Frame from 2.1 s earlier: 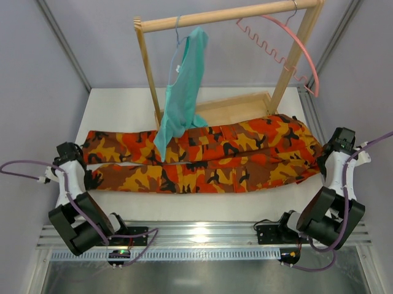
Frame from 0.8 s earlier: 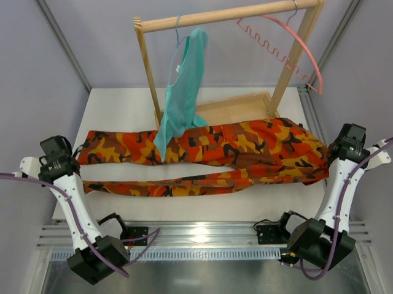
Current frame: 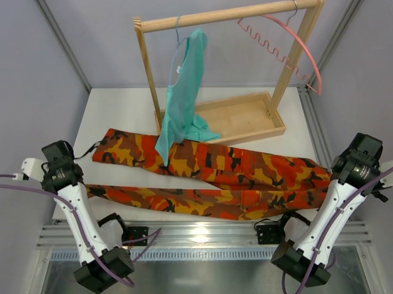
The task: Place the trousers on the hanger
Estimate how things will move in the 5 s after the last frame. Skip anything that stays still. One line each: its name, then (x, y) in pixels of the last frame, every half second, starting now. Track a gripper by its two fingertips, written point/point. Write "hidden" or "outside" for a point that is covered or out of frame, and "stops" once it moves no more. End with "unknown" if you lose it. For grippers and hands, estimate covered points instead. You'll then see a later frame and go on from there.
orange camouflage trousers: (212, 176) (212, 176) (209, 174) (206, 170) (204, 167) (203, 165) (203, 165) (203, 165) (203, 166) (203, 166) (201, 169)
robot's left gripper: (68, 182)/(68, 182) (69, 169)/(69, 169) (74, 163)/(74, 163) (76, 144)/(76, 144) (81, 138)/(82, 138) (93, 123)/(94, 122) (84, 133)/(96, 126) (90, 160)/(102, 149) (95, 160)/(104, 149) (99, 153)/(99, 153) (93, 169)/(93, 169)
robot's right gripper: (362, 191)/(362, 191) (333, 173)/(333, 173) (324, 162)/(324, 162) (320, 153)/(320, 153) (317, 149)/(317, 149) (312, 151)/(312, 151) (305, 139)/(311, 148) (290, 130)/(301, 143) (288, 128)/(300, 141) (289, 129)/(301, 142) (291, 138)/(301, 151)

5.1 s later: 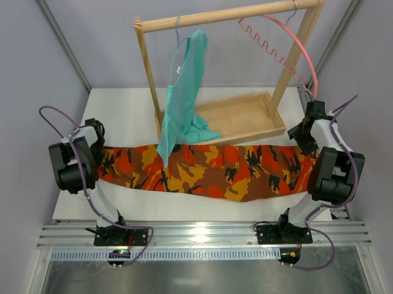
orange camouflage trousers: (200, 170) (198, 172) stops
robot's left gripper: (92, 172)/(92, 172) (88, 176)/(88, 176) (84, 181)/(86, 179) (78, 166)/(87, 155) (89, 162)/(97, 154) (91, 158)/(93, 157) (87, 153)/(87, 153) (86, 141)/(86, 141) (94, 145)/(98, 143) (85, 157)/(93, 152) (87, 178)/(93, 170)
robot's right gripper: (292, 141)/(301, 153) (299, 152)/(308, 164) (305, 159)/(314, 170) (302, 157)/(311, 168) (300, 155)/(309, 166) (300, 156)/(309, 166) (300, 158)/(308, 166) (300, 158)/(308, 166) (300, 158)/(308, 166) (297, 157)/(306, 165) (294, 154)/(303, 162)

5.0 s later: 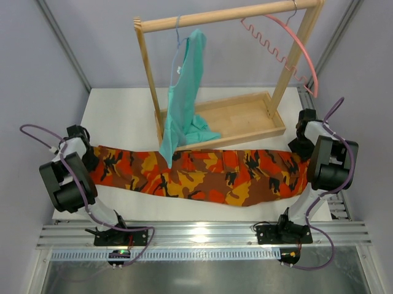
orange camouflage trousers: (195, 174) (196, 173) (197, 173) (197, 173) (197, 173) (197, 174) (196, 174) (196, 176) (195, 181) stops
robot's left gripper: (88, 178)/(93, 171) (88, 173)/(88, 172) (88, 160)/(88, 160) (88, 157)/(88, 157) (89, 157)/(89, 157) (95, 160)/(96, 160) (91, 155)/(99, 149) (95, 160)/(102, 153) (79, 180)/(85, 174) (83, 164)/(91, 155) (84, 162)/(91, 154)
robot's right gripper: (294, 154)/(302, 162) (294, 153)/(302, 161) (293, 153)/(301, 161) (293, 153)/(301, 161) (293, 153)/(301, 161) (293, 153)/(301, 161) (288, 148)/(297, 157) (291, 150)/(299, 158) (303, 161)/(307, 166) (301, 151)/(307, 158) (298, 152)/(305, 160)

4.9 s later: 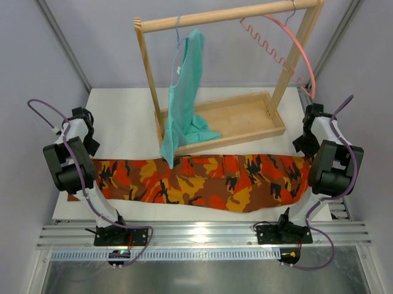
robot's left gripper: (85, 164)/(92, 156) (84, 163)/(90, 157) (87, 163)/(88, 161) (86, 164)/(86, 164) (96, 157)/(97, 157) (95, 156)/(95, 155) (88, 159)/(91, 157) (99, 164)/(104, 160) (103, 169)/(108, 165) (100, 169)/(104, 165) (99, 169)/(104, 165)
robot's right gripper: (299, 153)/(306, 160) (298, 152)/(305, 159) (298, 151)/(305, 158) (298, 151)/(305, 158) (297, 151)/(304, 158) (297, 151)/(304, 158) (308, 157)/(316, 166) (319, 180)/(326, 192) (323, 188)/(324, 192) (328, 194)/(328, 194) (329, 191)/(330, 197)

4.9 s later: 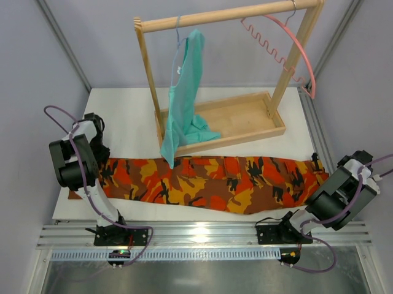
orange camouflage trousers: (200, 183) (200, 183) (199, 183) (199, 184) (200, 184) (205, 184) (206, 184) (206, 184) (206, 184) (207, 184) (212, 184)
robot's left gripper: (100, 169)/(104, 165) (99, 169)/(104, 165) (100, 169)/(104, 165) (99, 170)/(104, 165) (99, 170)/(104, 165) (97, 162)/(103, 156) (110, 159)/(116, 153) (91, 161)/(99, 151) (90, 188)/(97, 175) (99, 197)/(105, 184) (98, 183)/(99, 183)
robot's right gripper: (329, 194)/(330, 199) (322, 163)/(326, 173) (310, 158)/(315, 168) (315, 167)/(315, 167) (320, 169)/(320, 169) (325, 166)/(325, 166) (323, 165)/(323, 166) (301, 145)/(308, 152) (275, 150)/(283, 156) (275, 143)/(283, 149) (270, 140)/(278, 145)

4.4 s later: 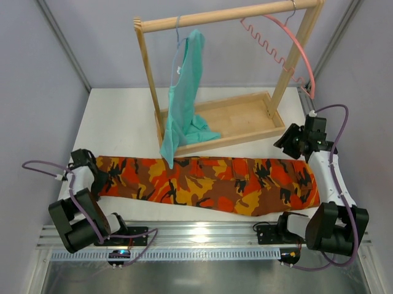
orange camouflage trousers: (206, 184) (211, 184) (216, 184) (234, 185) (236, 186) (230, 186) (223, 186) stops
robot's left gripper: (99, 198)/(105, 184) (99, 184)/(99, 183) (113, 160)/(113, 160) (148, 190)/(148, 190) (164, 190)/(175, 189) (130, 161)/(142, 154) (122, 171)/(136, 166) (133, 174)/(147, 171) (134, 173)/(134, 173) (120, 171)/(123, 170) (118, 172)/(122, 171)
robot's right gripper: (275, 145)/(283, 150) (273, 139)/(281, 144) (261, 148)/(270, 153) (254, 159)/(262, 163) (248, 161)/(256, 165) (222, 173)/(230, 173) (211, 174)/(220, 173) (225, 171)/(234, 172) (248, 168)/(256, 172) (262, 165)/(268, 170) (263, 165)/(269, 169)

